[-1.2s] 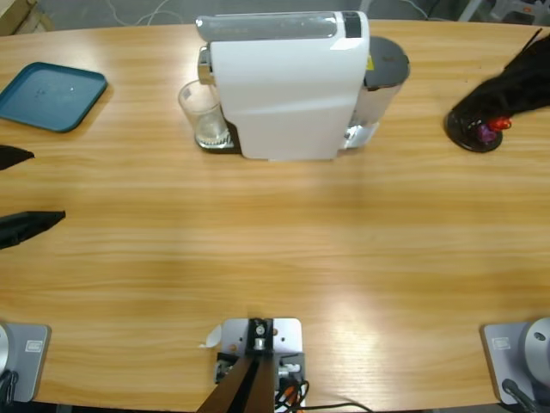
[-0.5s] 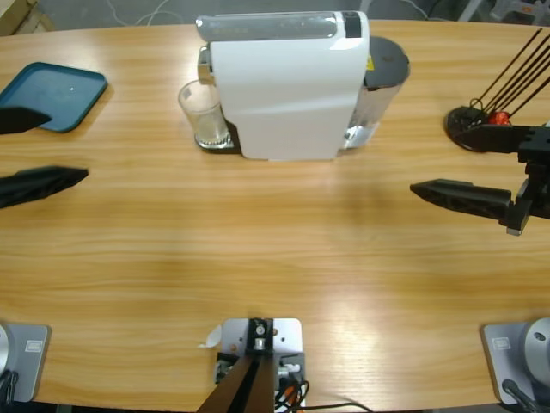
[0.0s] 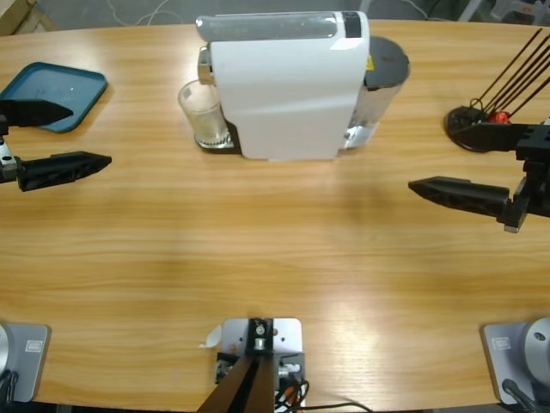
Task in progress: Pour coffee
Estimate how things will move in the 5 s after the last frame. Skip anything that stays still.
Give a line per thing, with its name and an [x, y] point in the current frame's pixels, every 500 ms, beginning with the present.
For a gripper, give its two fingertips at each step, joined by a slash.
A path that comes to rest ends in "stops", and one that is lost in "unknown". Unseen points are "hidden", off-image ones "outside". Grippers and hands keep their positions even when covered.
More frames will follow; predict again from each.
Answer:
robot's left gripper: [43, 108]/[81, 161] [44, 114]/[81, 167] [44, 115]/[82, 169] [45, 118]/[82, 171] [47, 123]/[84, 176] [48, 127]/[85, 181] [48, 127]/[85, 181] [50, 128]/[85, 183] [49, 123]/[85, 179] [87, 106]/[122, 155] [135, 71]/[164, 110]
robot's right gripper: [445, 186]/[480, 139] [445, 187]/[480, 140] [445, 187]/[480, 141] [444, 189]/[478, 143] [443, 189]/[478, 143] [443, 189]/[478, 143] [443, 189]/[478, 143] [443, 189]/[478, 143] [442, 190]/[477, 144] [435, 192]/[471, 147] [426, 196]/[461, 153]

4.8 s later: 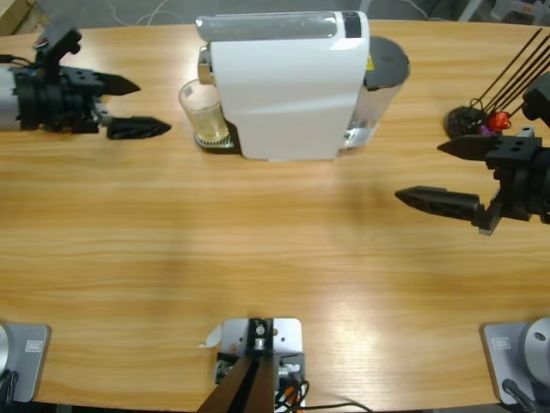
clear glass cup: [204, 112] [204, 112] [204, 112] [204, 112] [204, 112] [204, 112] [185, 101] [119, 81] [42, 64] [63, 83] [59, 80]
robot's left gripper: [122, 84]/[151, 126] [152, 73]/[177, 112] [166, 75]/[189, 112] [180, 78]/[201, 113] [189, 74]/[209, 109] [204, 99]/[204, 99] [201, 100]/[201, 100] [85, 36]/[85, 36] [19, 46]/[19, 46] [44, 71]/[44, 71] [24, 68]/[53, 67]
robot's right gripper: [427, 196]/[463, 152] [420, 199]/[455, 157] [416, 201]/[451, 159] [412, 204]/[447, 162] [411, 205]/[446, 164] [410, 205]/[445, 164] [410, 205]/[445, 164] [410, 205]/[445, 164] [407, 207]/[442, 166] [404, 209]/[439, 169] [400, 212]/[434, 173]

